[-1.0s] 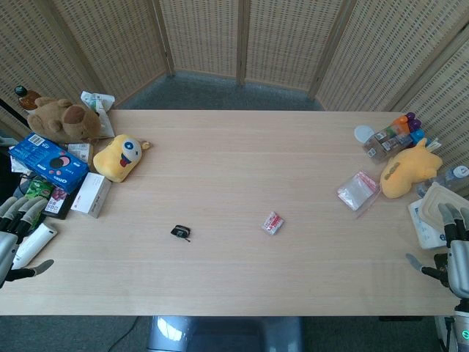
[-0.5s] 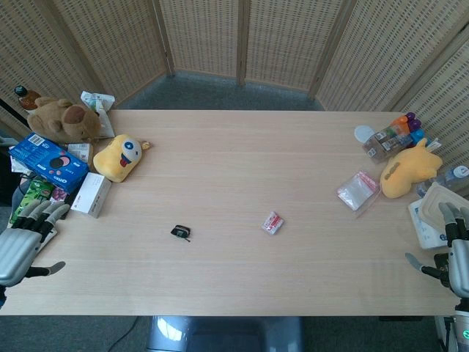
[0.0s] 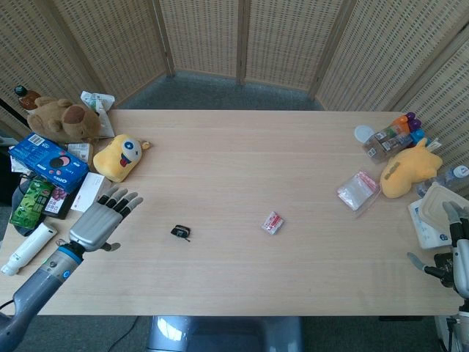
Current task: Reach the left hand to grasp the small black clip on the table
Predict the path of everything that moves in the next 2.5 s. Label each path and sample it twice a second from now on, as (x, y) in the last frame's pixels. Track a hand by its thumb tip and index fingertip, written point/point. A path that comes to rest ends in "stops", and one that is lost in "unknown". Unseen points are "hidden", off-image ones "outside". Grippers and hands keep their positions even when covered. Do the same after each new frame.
small black clip: (181, 232) (181, 232) (181, 232) (180, 233) (180, 233) (186, 217)
left robot hand: (119, 245)/(142, 199) (158, 249)/(183, 209) (174, 248)/(196, 216) (182, 238)/(191, 221) (182, 238)/(186, 226) (187, 222)/(192, 209)
right robot hand: (408, 253)/(444, 202) (409, 253)/(446, 202) (413, 253)/(452, 202) stops

